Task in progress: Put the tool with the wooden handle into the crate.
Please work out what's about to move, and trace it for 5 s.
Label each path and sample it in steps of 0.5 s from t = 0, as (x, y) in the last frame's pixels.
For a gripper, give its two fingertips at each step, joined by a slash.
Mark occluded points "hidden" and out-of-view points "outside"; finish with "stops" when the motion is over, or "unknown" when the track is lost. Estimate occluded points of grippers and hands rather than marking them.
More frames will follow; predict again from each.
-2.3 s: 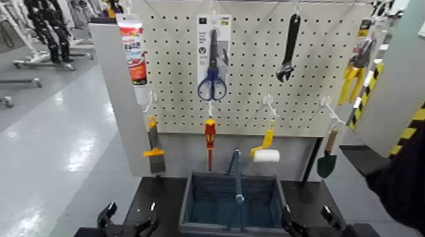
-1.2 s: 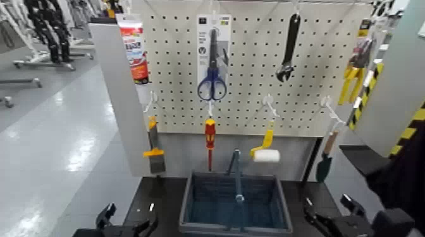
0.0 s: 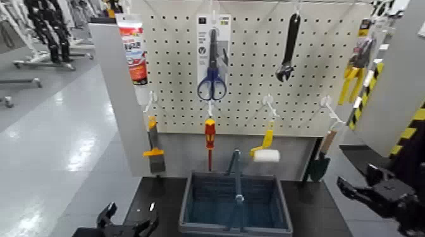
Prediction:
green trowel with wooden handle: (322, 158) (321, 158) (321, 158) (320, 158) (322, 159) (324, 160) (326, 160) (324, 161) (322, 162) (315, 163) (307, 164)
robot's right gripper: (339, 183)/(369, 170) (337, 171)/(363, 157) (328, 164)/(349, 149) (322, 159)/(341, 144) (317, 149)/(326, 141) (319, 143)/(320, 143) (319, 145)/(320, 144) (319, 146)/(320, 145) (318, 145)/(320, 144) (315, 145)/(316, 144) (309, 146)/(310, 145)

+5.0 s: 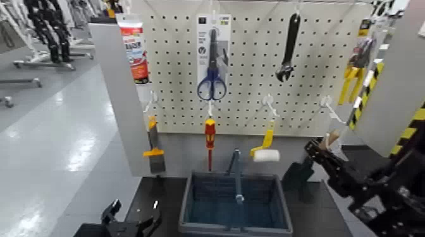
green trowel with wooden handle: (307, 164) (291, 177) (269, 187) (264, 191) (254, 201) (242, 209) (238, 209) stops
robot's right gripper: (309, 146)/(310, 145) (293, 159)/(295, 159) (272, 168)/(273, 167) (263, 172)/(264, 172) (261, 173)/(268, 172) (263, 176)/(282, 172) (271, 175)/(297, 171) (280, 182)/(313, 178) (285, 193)/(323, 192) (289, 203)/(330, 202) (287, 210)/(328, 209)

